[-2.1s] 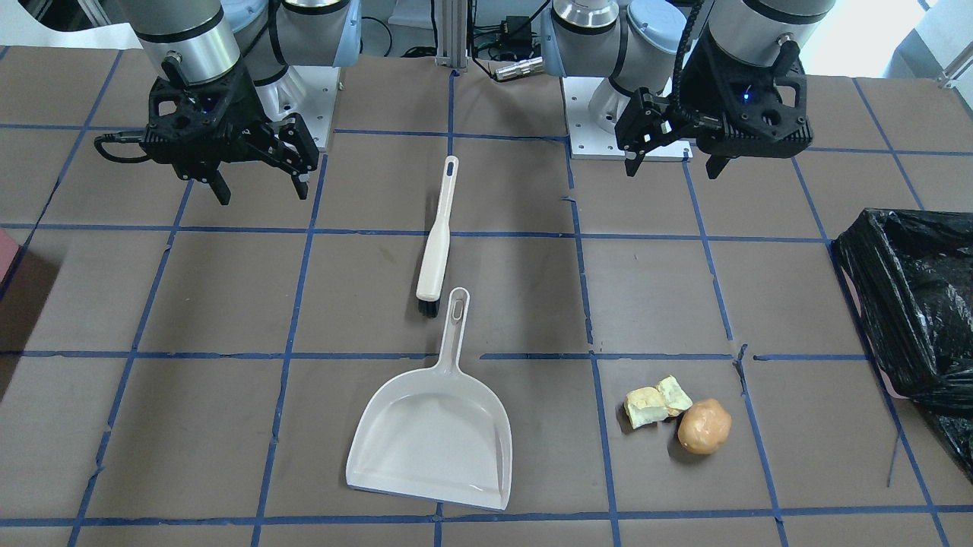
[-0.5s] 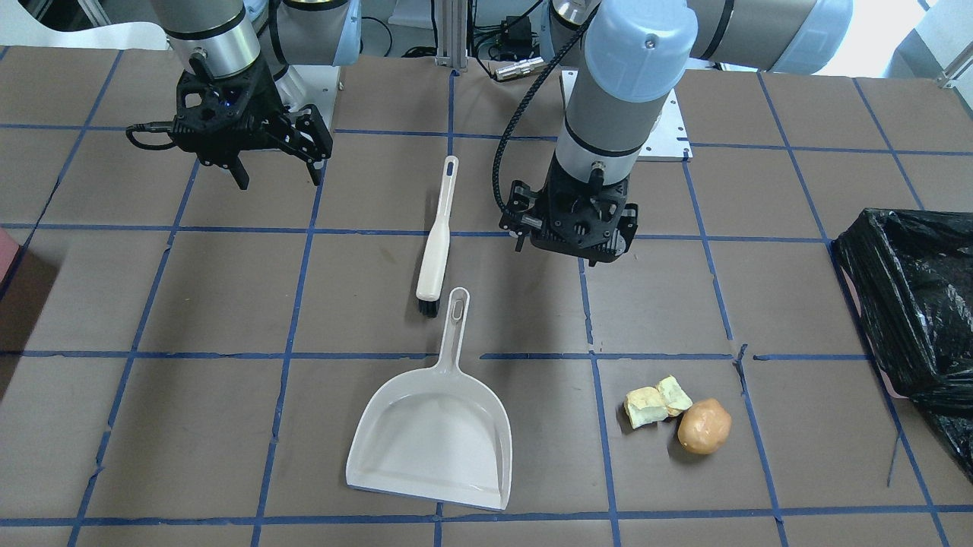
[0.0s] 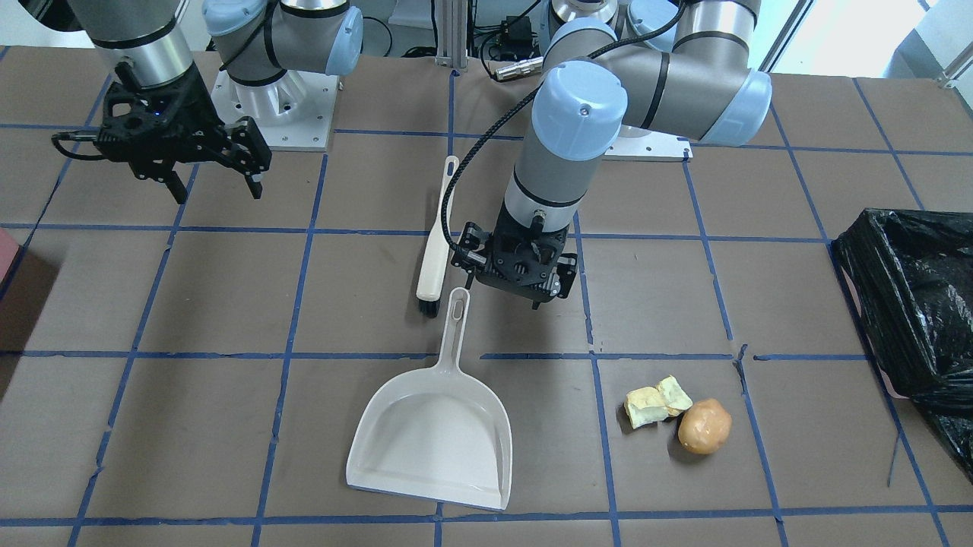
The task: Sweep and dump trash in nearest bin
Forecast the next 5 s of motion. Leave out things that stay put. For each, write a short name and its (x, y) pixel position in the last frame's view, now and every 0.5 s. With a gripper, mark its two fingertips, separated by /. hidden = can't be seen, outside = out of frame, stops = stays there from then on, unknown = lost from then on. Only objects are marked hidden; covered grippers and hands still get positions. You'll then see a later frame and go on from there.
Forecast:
white dustpan: (433, 427) (433, 427) (433, 427) (429, 426) (425, 426) (479, 425) (540, 425) (624, 419) (715, 403) (758, 387) (797, 374)
robot's left gripper: (530, 302)/(470, 284) (484, 328)/(428, 311) (477, 327)/(423, 313) (475, 326)/(426, 314) (459, 324)/(440, 319) (463, 327)/(443, 322) (554, 319)/(533, 311) (679, 314)/(657, 303) (797, 313)/(777, 299) (849, 311)/(832, 295) (895, 320)/(879, 303)
robot's right gripper: (256, 196)/(186, 201) (222, 202)/(149, 209) (211, 207)/(135, 215) (213, 205)/(137, 214) (215, 204)/(140, 213) (217, 204)/(142, 213) (256, 188)/(187, 197) (339, 172)/(277, 178) (395, 173)/(337, 173) (438, 171)/(384, 168) (464, 202)/(414, 196)

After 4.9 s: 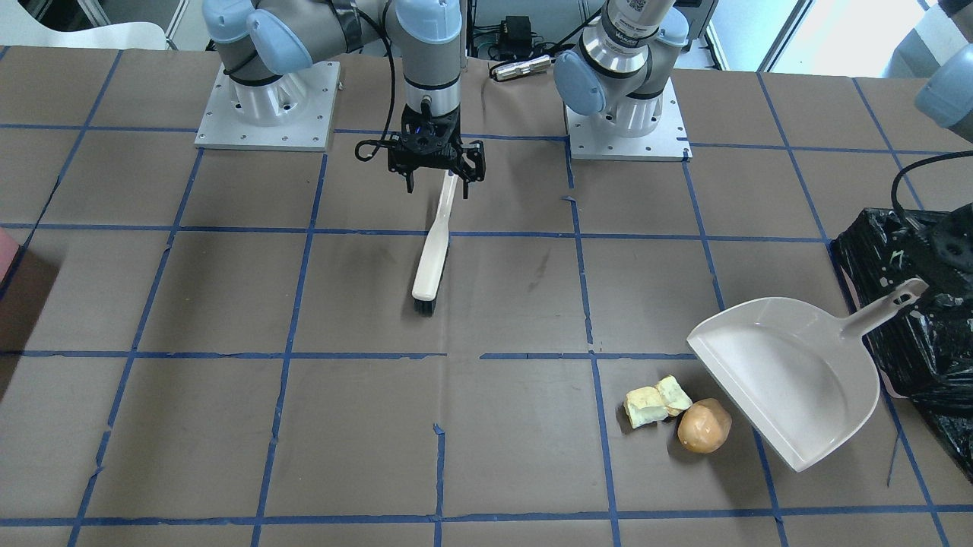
white hand brush: (436, 243) (436, 243) (436, 243) (436, 243) (436, 243) (436, 243) (435, 243) (433, 243) (435, 247) (445, 258) (429, 299)
white dustpan: (795, 372) (811, 386) (806, 387) (791, 383) (796, 383) (809, 385) (802, 387) (789, 388) (778, 390) (772, 392) (767, 392)
robot's left gripper: (889, 316)/(872, 299) (922, 344)/(907, 325) (914, 340)/(901, 321) (898, 339)/(884, 320) (899, 333)/(887, 314) (920, 346)/(908, 328) (908, 351)/(897, 333) (895, 359)/(884, 341) (882, 364)/(873, 345) (877, 368)/(867, 349) (870, 370)/(861, 351)
robot's right gripper: (462, 197)/(411, 191) (465, 213)/(415, 206) (460, 215)/(413, 205) (461, 214)/(414, 203) (468, 207)/(421, 196) (469, 205)/(423, 193) (466, 205)/(422, 192) (459, 204)/(437, 198) (455, 205)/(442, 202) (463, 211)/(448, 209) (450, 244)/(434, 241)

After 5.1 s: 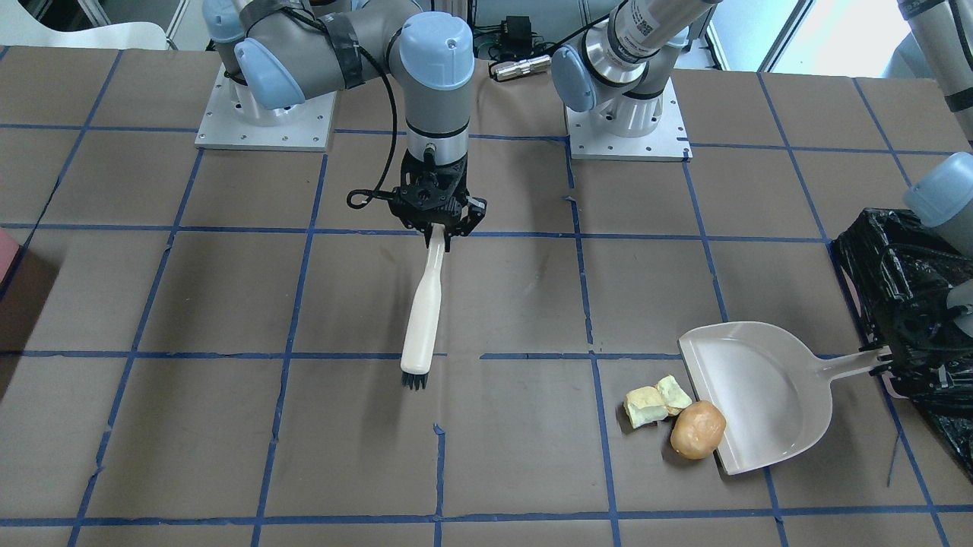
white hand brush: (427, 304) (426, 310) (429, 318) (483, 337) (537, 352) (590, 348) (596, 356) (601, 363) (599, 368) (596, 371) (605, 370)
robot's right gripper: (447, 249)/(431, 246) (444, 258)/(428, 255) (446, 260)/(430, 258) (461, 271)/(444, 269) (544, 295)/(528, 295) (586, 285)/(570, 285) (593, 278)/(577, 278) (602, 296)/(586, 295) (594, 302)/(578, 302) stops

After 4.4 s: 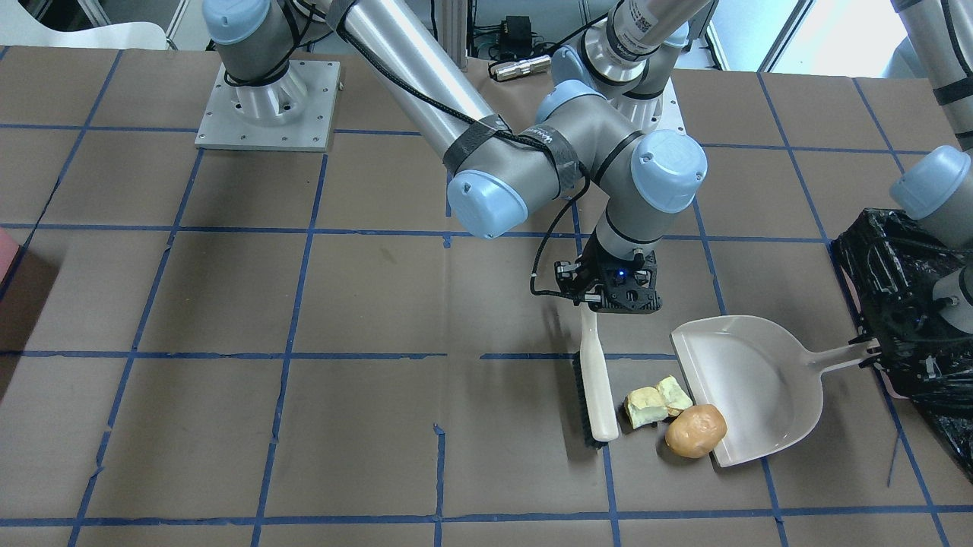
white hand brush: (594, 371) (603, 370) (612, 370) (635, 367) (677, 355) (694, 352) (684, 360) (666, 366) (649, 372) (666, 372) (708, 355)
round brown bread roll: (696, 432) (696, 432) (696, 432) (699, 434) (704, 439) (704, 446) (702, 449) (702, 449) (701, 448) (712, 443) (732, 433)
crusty bread chunk: (645, 406) (646, 406) (647, 406) (663, 403) hidden (637, 400) (642, 397) (651, 393) (660, 388) (686, 386) (702, 388)
pale yellow-green food scrap: (672, 395) (673, 395) (673, 395) (685, 391) (713, 385) (722, 383) (719, 383) (718, 383) (717, 383) (723, 382) (735, 382)
robot's right gripper: (590, 304)/(575, 304) (592, 304)/(577, 303) (602, 306)/(587, 305) (629, 305)/(614, 304) (678, 296)/(661, 295) (710, 277)/(693, 275) (676, 307)/(658, 306) (600, 340)/(584, 339) (609, 320)/(594, 319) (662, 313)/(646, 313) (717, 289)/(700, 289)

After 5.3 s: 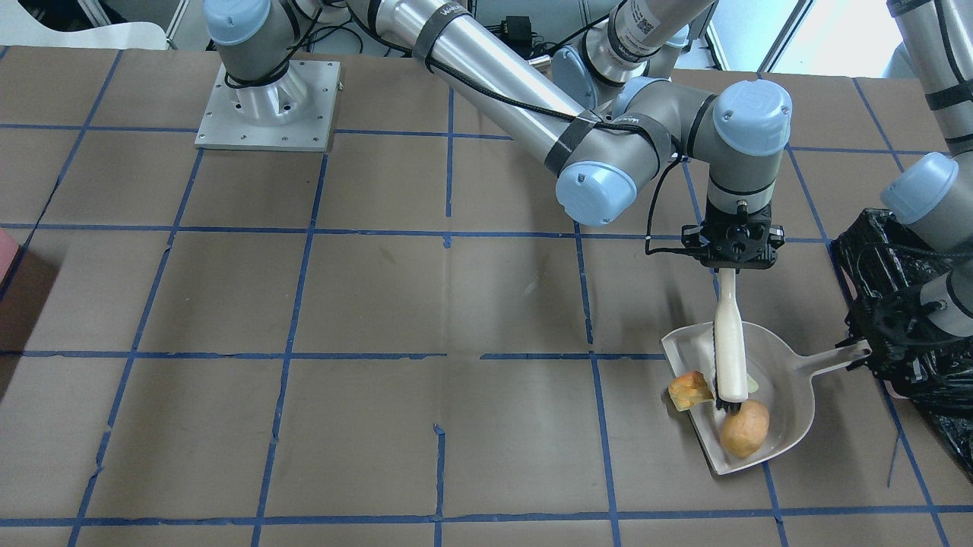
white hand brush: (728, 334) (725, 330) (669, 332) (607, 334) (549, 320) (497, 285) (480, 269) (473, 257) (465, 246) (454, 244) (445, 243)
white dustpan: (748, 392) (747, 392) (744, 391) (742, 391) (747, 390) (763, 389) (826, 366) (902, 336) (971, 307) (971, 279) (971, 255)
round brown bread roll: (743, 428) (742, 430) (744, 429) (745, 429) (760, 426) (790, 422) hidden hidden hidden hidden hidden
crusty bread chunk: (689, 391) (686, 389) (685, 388) (684, 388) (694, 388) (715, 389) (782, 362) (862, 328) (938, 294) (957, 264) (971, 237)
pale yellow-green food scrap: (742, 383) (739, 383) (736, 381) (732, 379) (737, 377) (754, 374) (819, 355) (896, 331) (968, 308) hidden hidden
robot's left gripper: (846, 365)/(836, 347) (842, 366)/(833, 347) (838, 365)/(829, 348) (831, 363)/(822, 346) (833, 361)/(822, 343) (843, 351)/(831, 334) (873, 339)/(858, 323) (928, 310)/(910, 295) outside outside outside
robot's right gripper: (733, 273)/(716, 272) (734, 261)/(715, 261) (685, 280)/(666, 279) (629, 289)/(611, 287) (549, 257)/(533, 254) (506, 224)/(490, 221) (490, 202)/(475, 199) (486, 196)/(471, 194) (478, 193)/(464, 191) (466, 192)/(452, 191) (453, 193)/(440, 192)

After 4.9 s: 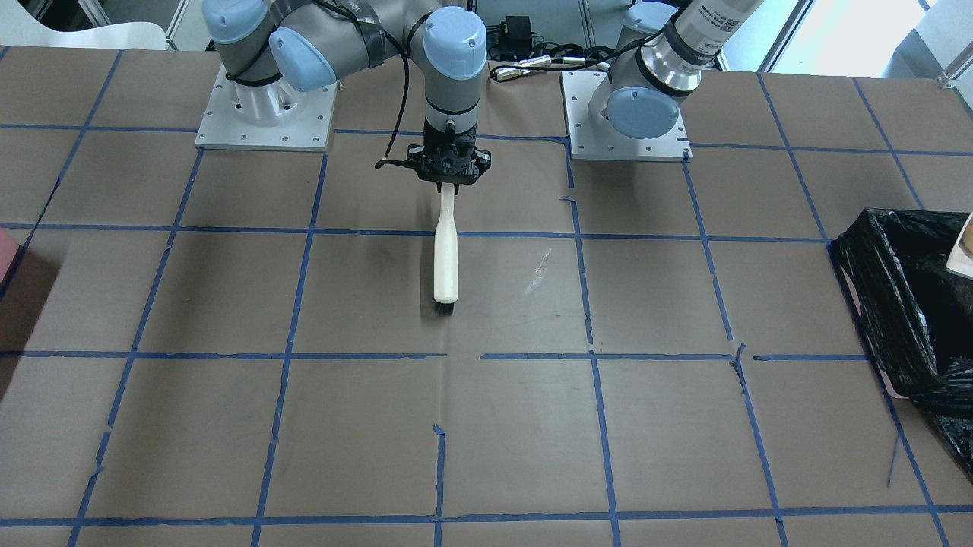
white dustpan: (971, 255) (971, 253) (971, 252) (971, 243) (971, 229) (971, 223) (971, 226) (962, 269) (947, 326) (931, 384) (841, 416)
round brown bread roll: hidden hidden (968, 237) (964, 268) (956, 327) hidden hidden hidden hidden hidden hidden
crusty bread chunk: (971, 237) hidden hidden hidden (950, 231) (958, 248) (948, 290) (942, 303) stops
robot's left gripper: outside outside outside outside outside outside outside outside outside outside (960, 345)/(932, 329)
robot's right gripper: (455, 193)/(441, 192) (455, 195)/(441, 194) (457, 197)/(443, 196) (454, 198)/(440, 197) (461, 201)/(447, 200) (461, 201)/(447, 200) (460, 199)/(446, 198) (459, 198)/(444, 197) (464, 198)/(439, 197) (470, 207)/(427, 204) (456, 234)/(398, 234)

